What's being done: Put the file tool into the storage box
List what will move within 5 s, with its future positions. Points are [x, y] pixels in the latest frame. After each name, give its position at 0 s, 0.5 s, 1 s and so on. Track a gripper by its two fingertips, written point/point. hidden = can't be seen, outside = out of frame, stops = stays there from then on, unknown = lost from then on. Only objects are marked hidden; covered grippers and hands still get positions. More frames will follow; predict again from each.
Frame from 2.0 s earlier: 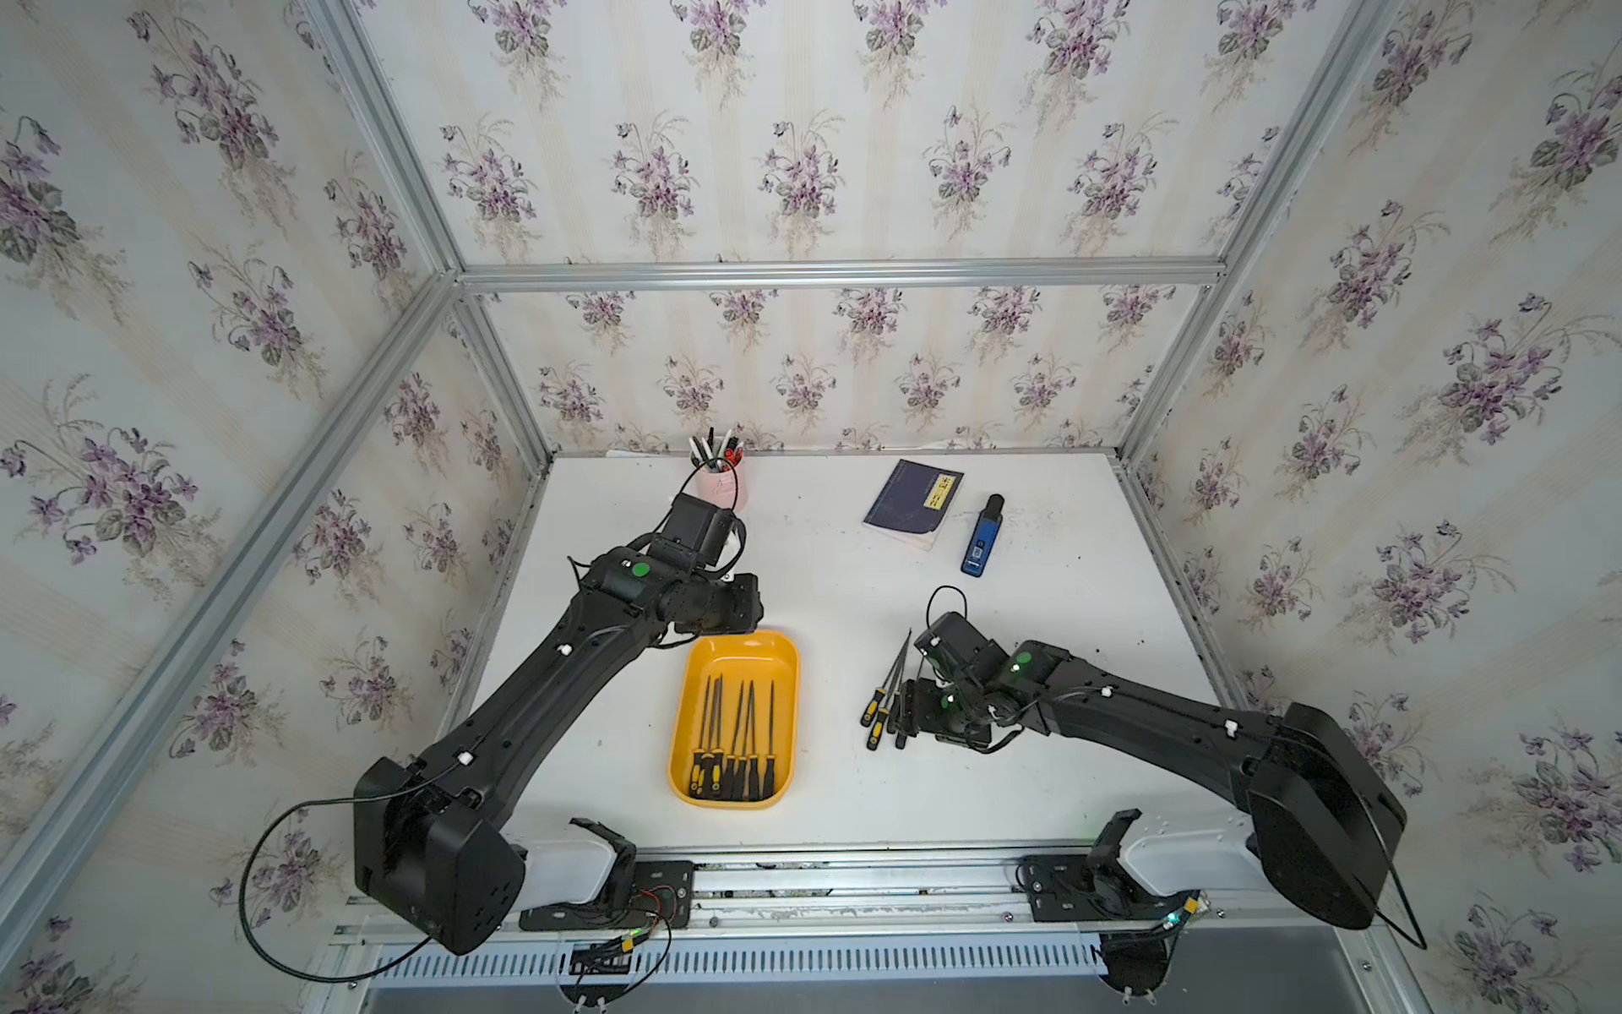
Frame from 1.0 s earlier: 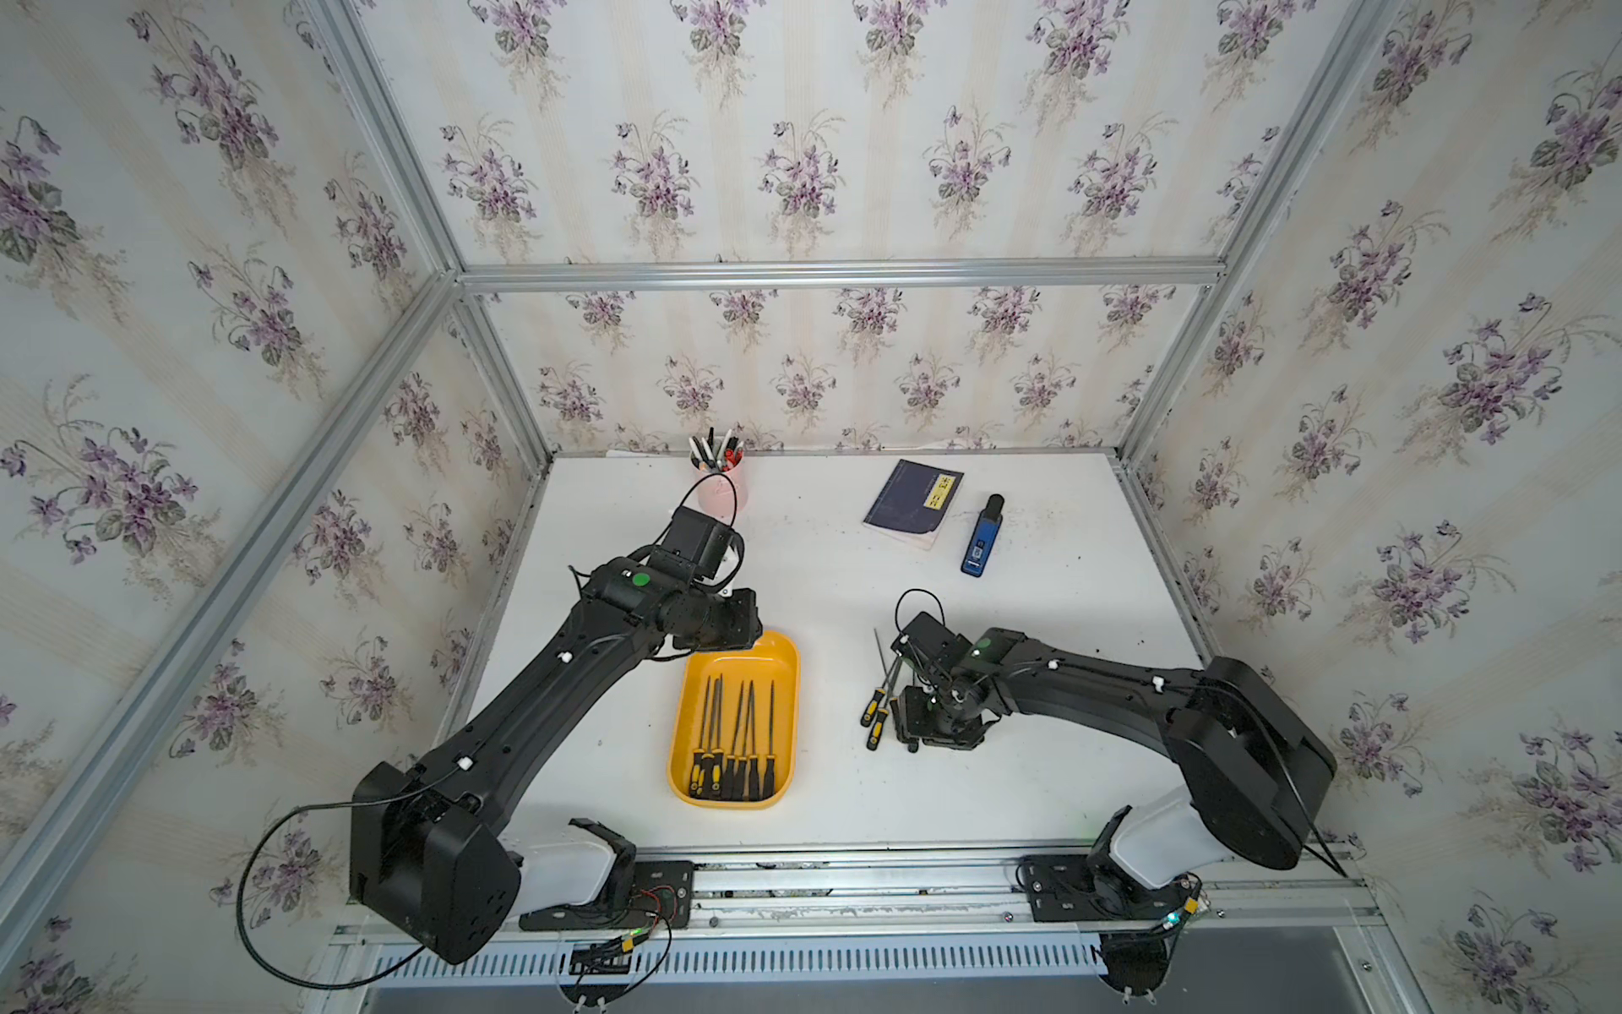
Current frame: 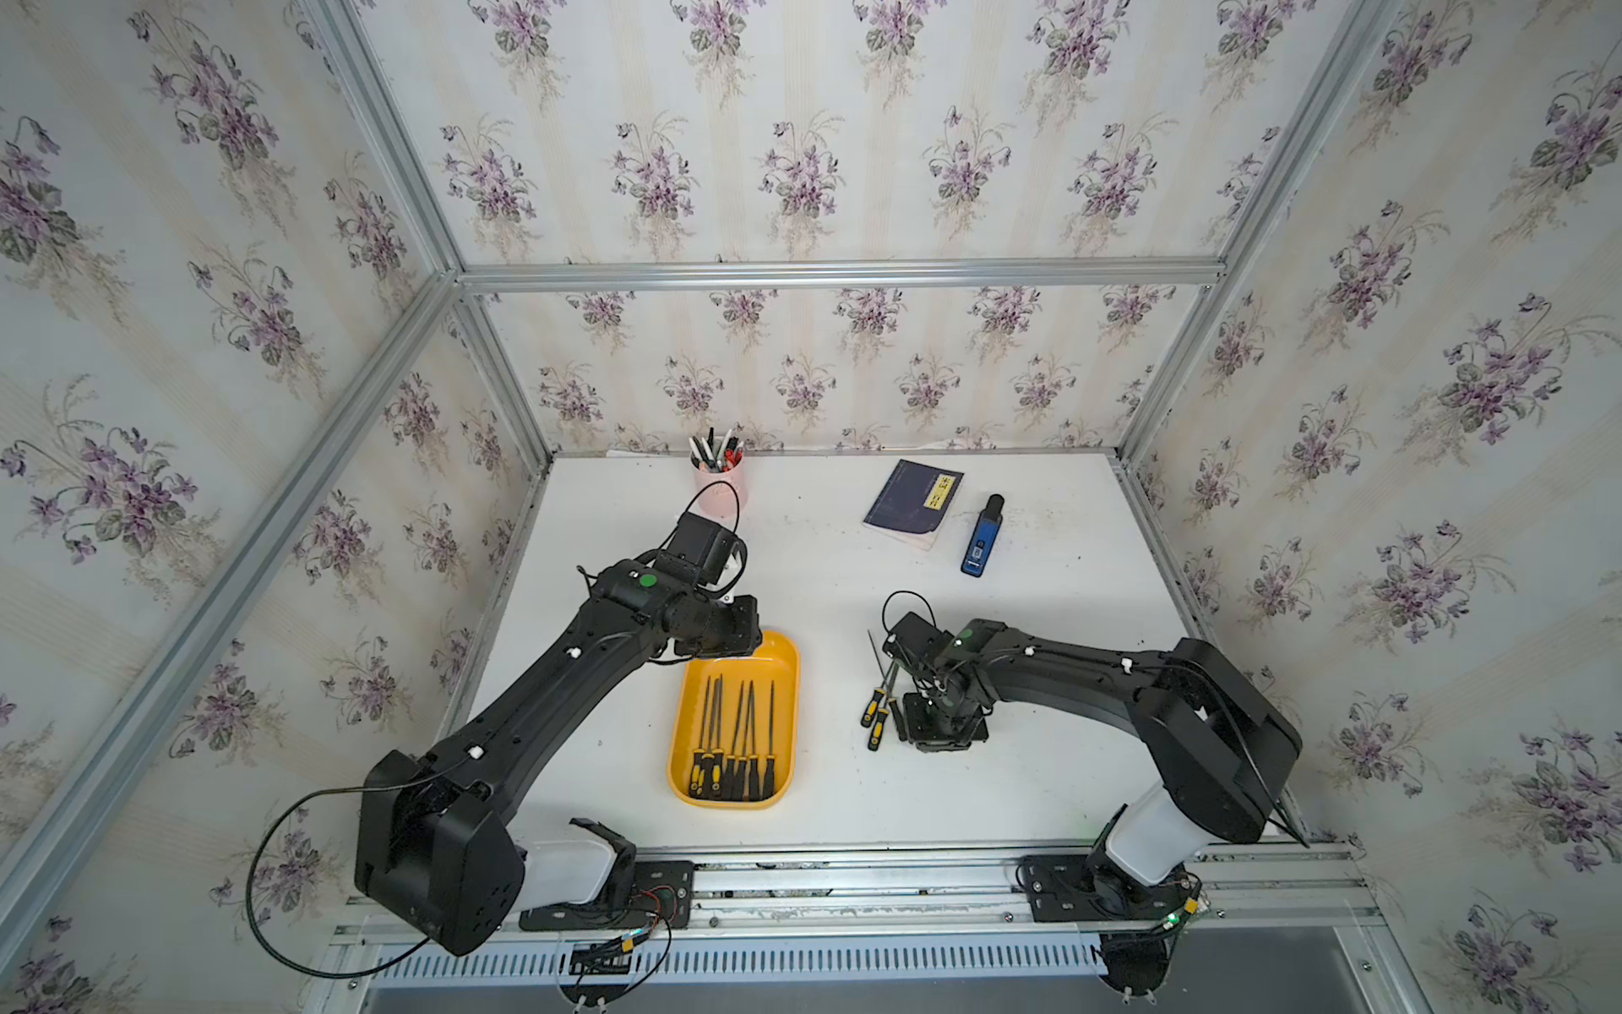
file with black and yellow handle: [912, 700] [915, 692] [905, 654] [888, 642] [874, 650] [864, 651] stops
robot's left gripper: [741, 641]/[760, 640] [744, 640]/[763, 638] [796, 614]/[822, 605] [847, 606]/[872, 596] [858, 603]/[883, 593] [862, 599]/[877, 594] [860, 601]/[862, 601] [849, 602]/[872, 596] [854, 582]/[879, 573] [838, 601]/[869, 601] [837, 605]/[867, 609]
robot's right gripper: [923, 747]/[937, 747] [923, 738]/[932, 738] [901, 706]/[909, 706] [880, 699]/[887, 699] [867, 699]/[874, 699] stops

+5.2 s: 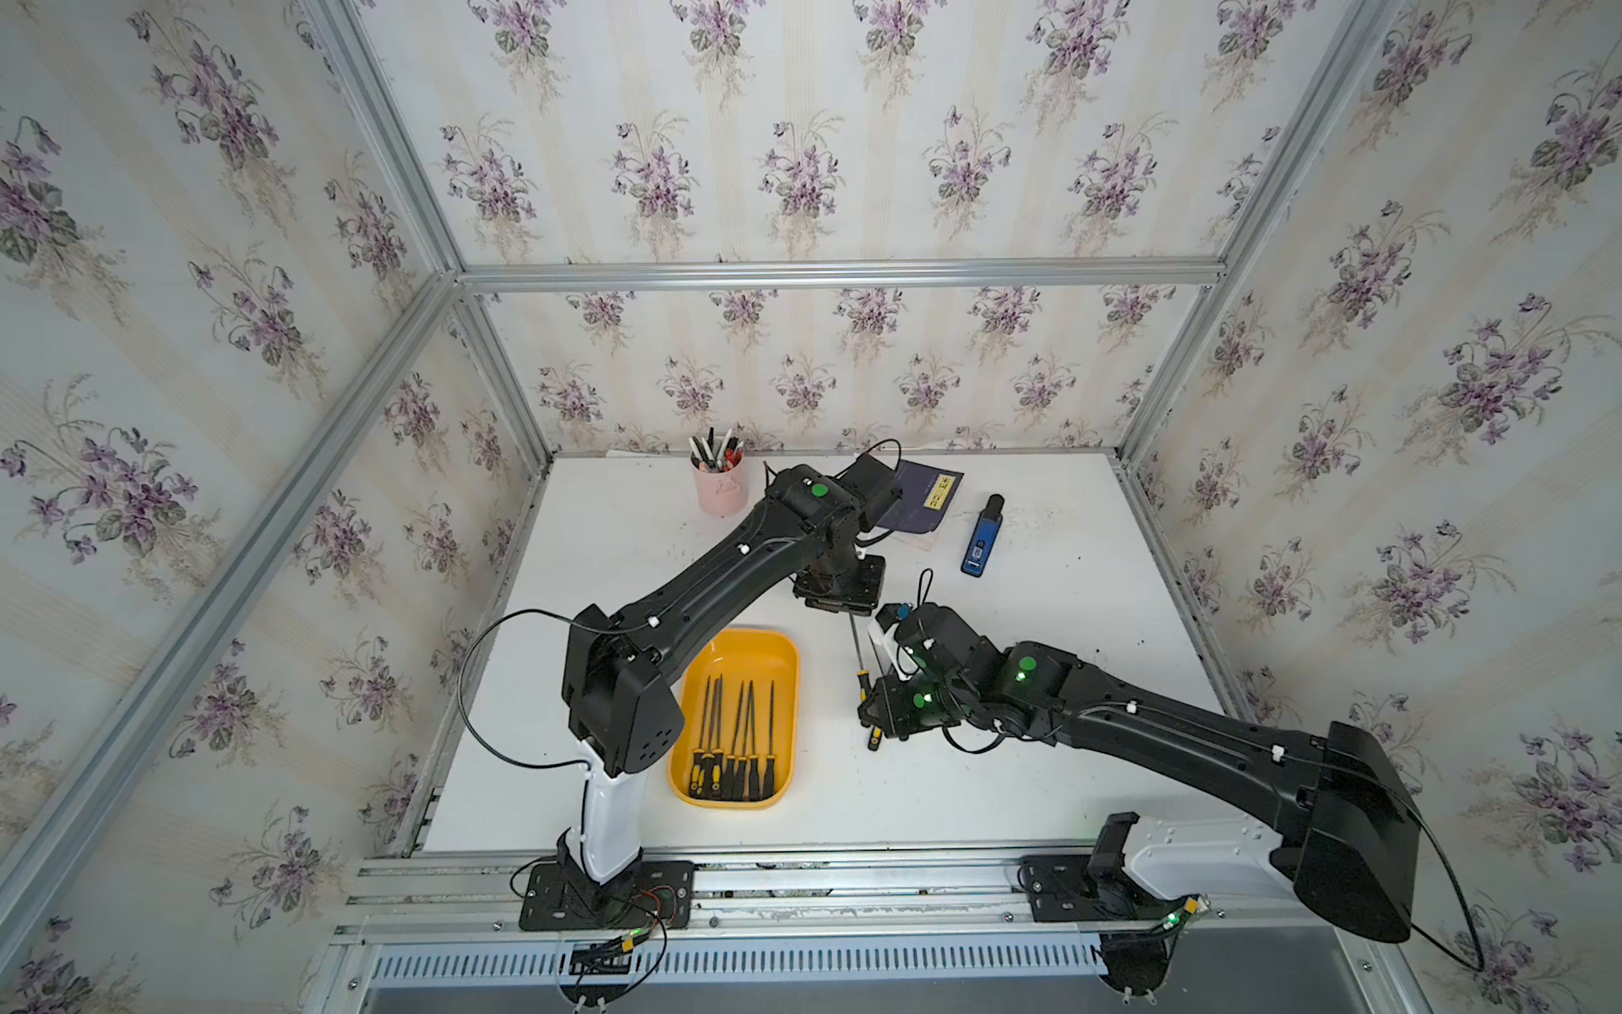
file with black and yellow handle: [859, 657] [856, 657] [847, 653] [831, 640] [795, 635] [756, 670] [737, 702] [731, 712] [723, 719] [714, 728] [708, 735]
robot's left gripper: [840, 608]/[866, 612] [849, 612]/[852, 612] [846, 611]/[849, 611] [839, 610]/[839, 610] [801, 585]/[802, 585] [752, 634]/[752, 634] [737, 666]/[738, 666] [731, 680]/[732, 680] [732, 684]/[732, 684] [725, 696]/[726, 696] [722, 705]/[723, 705]
robot's right gripper: [861, 714]/[869, 712] [857, 719]/[865, 718] [854, 717]/[862, 716] [837, 719]/[880, 710] [846, 711]/[891, 702] [841, 709]/[883, 701] [845, 714]/[886, 706] [847, 720]/[887, 712] [852, 728]/[891, 720] stops

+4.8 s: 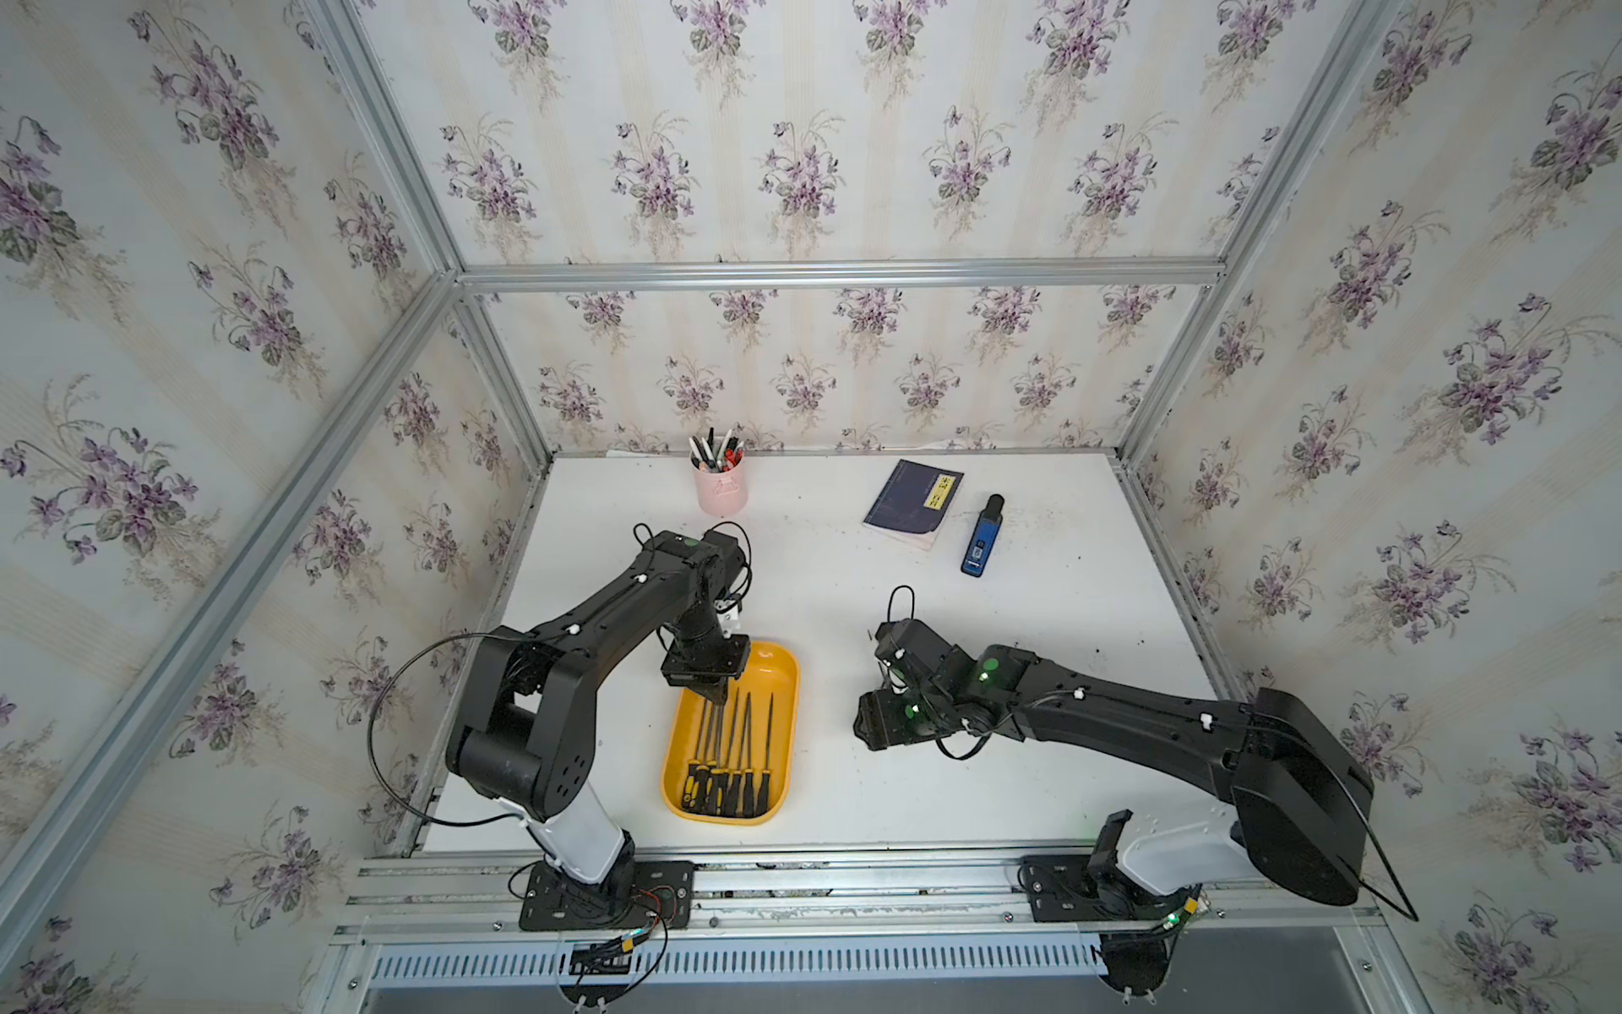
file with black handle: [887, 687] [887, 687] [887, 687] [887, 687] [890, 683] [898, 666] [895, 649] [889, 653] [878, 656] [875, 657] [862, 656]
robot's left gripper: [723, 703]/[723, 703] [716, 704]/[729, 705] [727, 666]/[747, 666] [755, 643]/[775, 641] [757, 642]/[776, 640] [787, 617]/[807, 610] [866, 591]/[889, 580] [865, 610]/[889, 599] [847, 616]/[873, 610] [854, 614]/[872, 612] [865, 615]/[867, 614]
robot's right gripper: [856, 730]/[897, 723] [875, 728]/[919, 725] [893, 718]/[935, 720] [891, 722]/[921, 721] [899, 714]/[909, 713] [900, 694]/[909, 693] [893, 689]/[901, 689] [890, 690]/[898, 690] [878, 684]/[887, 682] stops

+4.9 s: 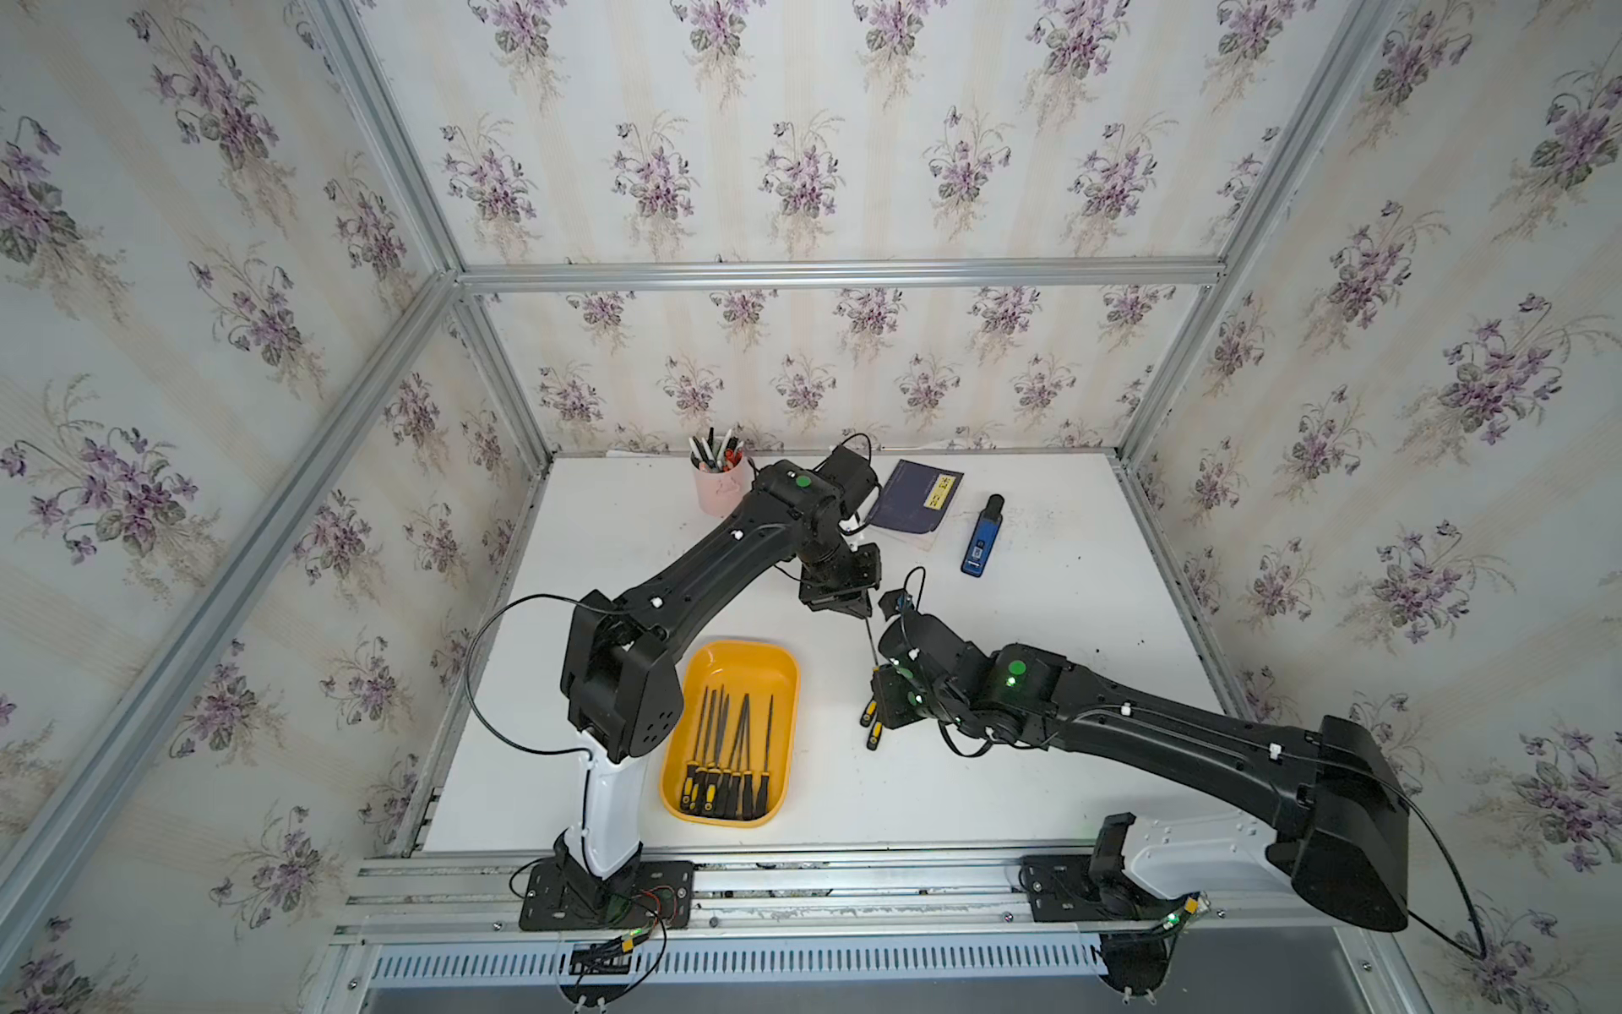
file with black handle: [874, 657] [829, 654] [743, 704] [736, 726] [732, 736] [730, 739] [730, 740] [728, 748] stops
robot's left gripper: [866, 612]/[868, 612] [827, 611]/[828, 611] [745, 659]/[746, 659] [741, 693]/[741, 693] [739, 705]/[740, 705] [737, 711]/[738, 711] [738, 712]/[738, 712] [737, 720]/[738, 720] [730, 731]/[731, 731] [726, 722]/[740, 723] [725, 681]/[754, 683]
robot's right gripper: [874, 686]/[884, 683] [859, 688]/[918, 672] [877, 691]/[937, 682] [865, 695]/[925, 684] [862, 706]/[921, 694] [860, 714]/[919, 701] [860, 721]/[920, 707] stops

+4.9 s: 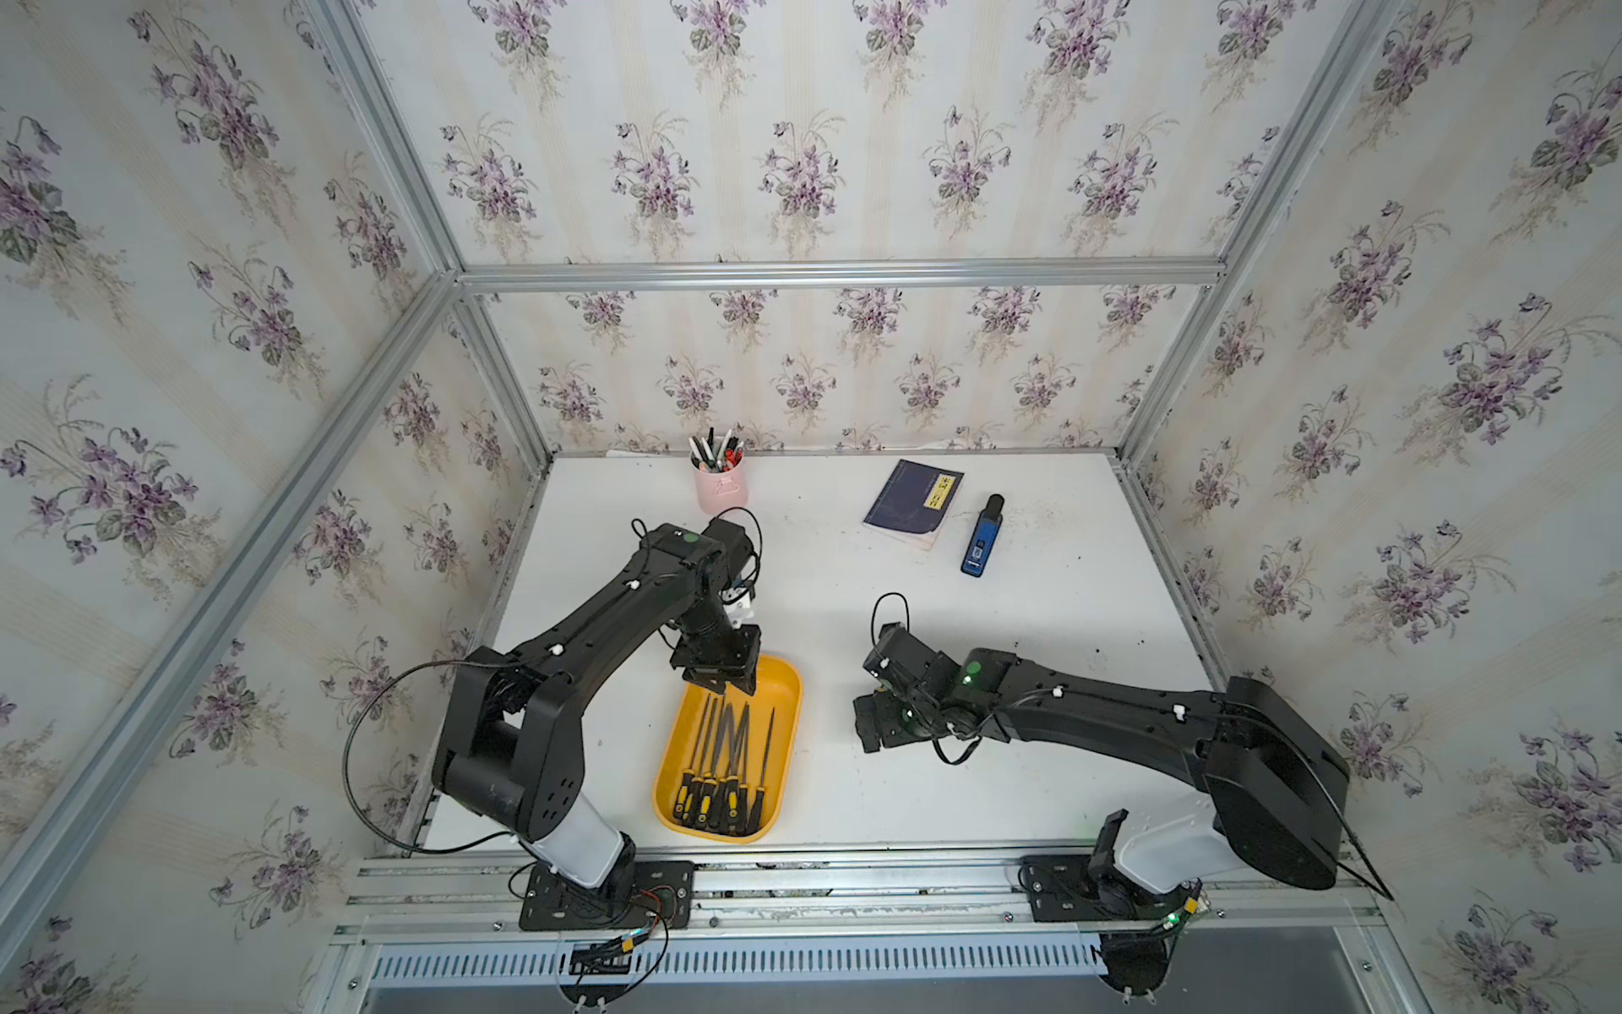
yellow storage box: [730, 743] [730, 743] [730, 743] [736, 729] [749, 696] stops
file with black and yellow handle: [705, 750] [705, 750] [705, 750] [711, 740] [727, 714] stops
file with black handle: [725, 755] [725, 755] [725, 755] [732, 744] [747, 717] stops
file with black and yellow handle: hidden [890, 692] [890, 692] [890, 692] [890, 692] [890, 692] [890, 692] [886, 694] [883, 696] [879, 697] [920, 675]
robot's left gripper: [725, 691]/[752, 693] [672, 655]/[704, 648] [665, 649]/[695, 637] [667, 648]/[697, 636] [668, 645]/[698, 633] [667, 628]/[698, 616] [680, 626]/[711, 616] [683, 632]/[713, 621] [682, 641]/[713, 630] [683, 641]/[714, 631] [692, 619]/[721, 608]
robot's right gripper: [859, 728]/[919, 715] [787, 696]/[834, 695] [767, 686]/[798, 685] [783, 667]/[803, 666] [782, 618]/[806, 615] [821, 614]/[863, 616] [860, 718]/[899, 728] [859, 719]/[888, 726] [859, 731]/[886, 735] [874, 741]/[884, 742] [911, 717]/[922, 718]

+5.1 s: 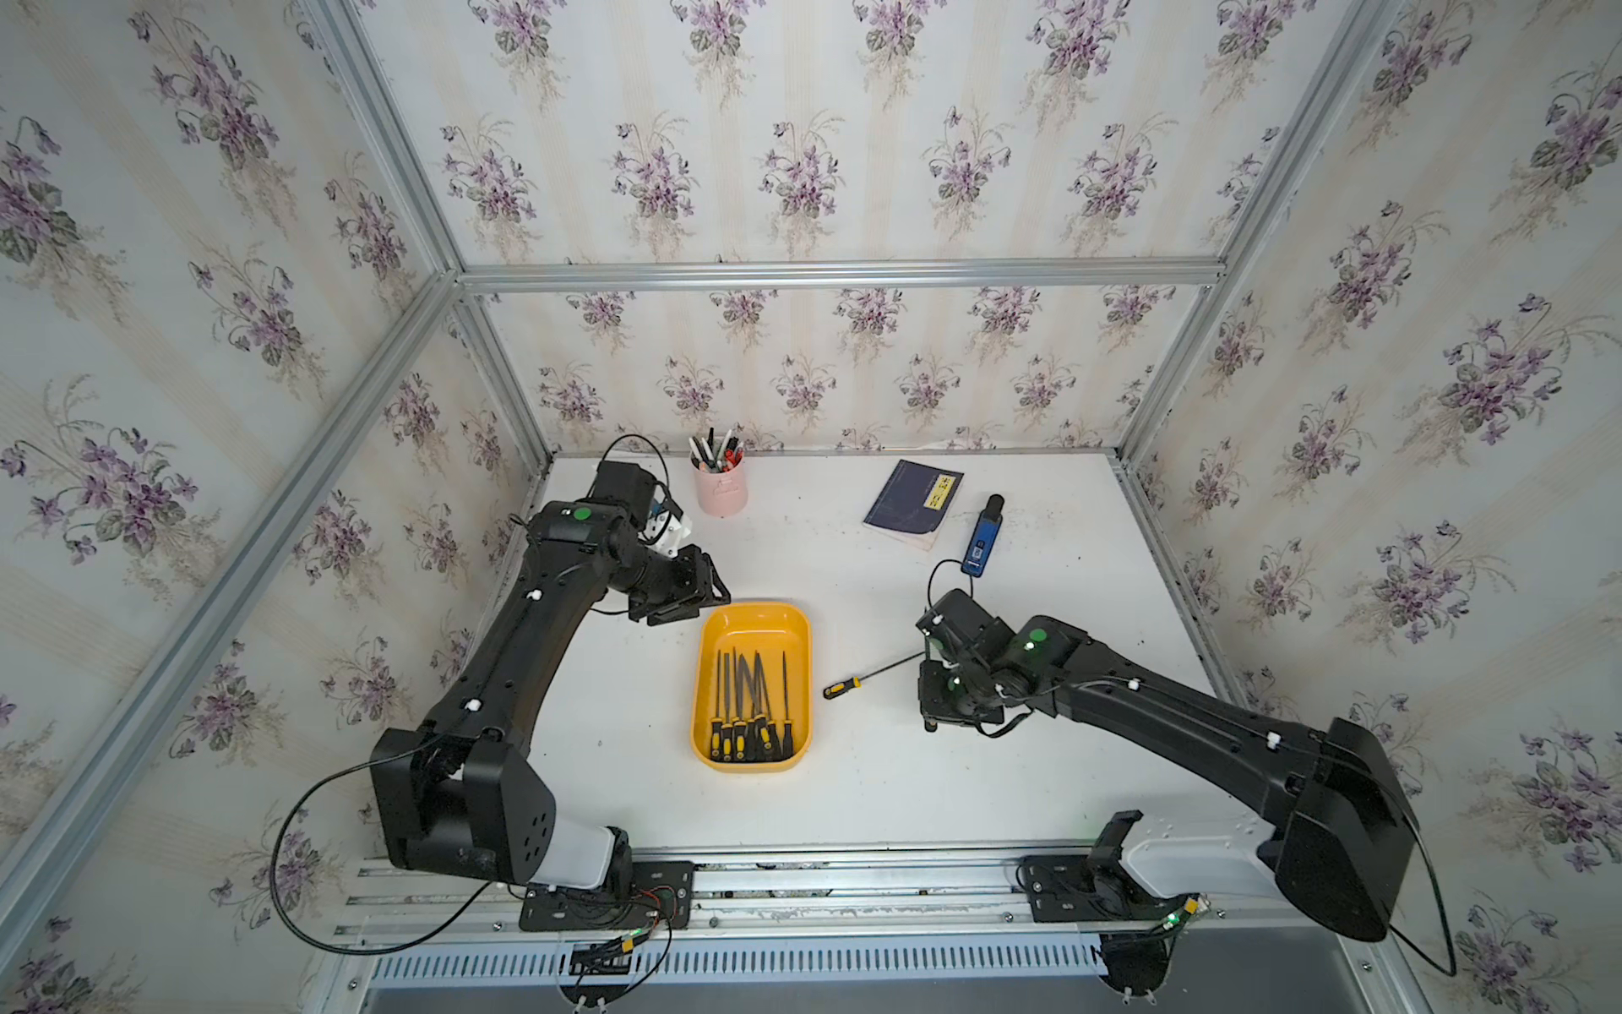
file with black and yellow handle: [930, 669] [918, 603] [890, 595] [858, 601] [822, 614] [763, 635] [717, 665] [715, 685] [714, 693] [712, 703] [712, 707]
robot's left gripper: [700, 611]/[729, 599] [787, 568]/[814, 559] [854, 532]/[878, 518] [868, 536]/[887, 531] [863, 549]/[864, 549] [767, 582]/[767, 582] [725, 620]/[726, 620] [723, 640]/[725, 640] [724, 656]/[725, 656] [723, 671]/[723, 671] [713, 673]/[729, 672]
robot's right gripper: [923, 707]/[934, 708] [917, 645]/[927, 646] [876, 631]/[882, 631] [865, 640]/[872, 640] [856, 649]/[867, 648] [843, 648]/[890, 648] [840, 659]/[890, 659] [845, 664]/[895, 666] [847, 671]/[899, 673] [851, 680]/[904, 683] [848, 685]/[904, 693]

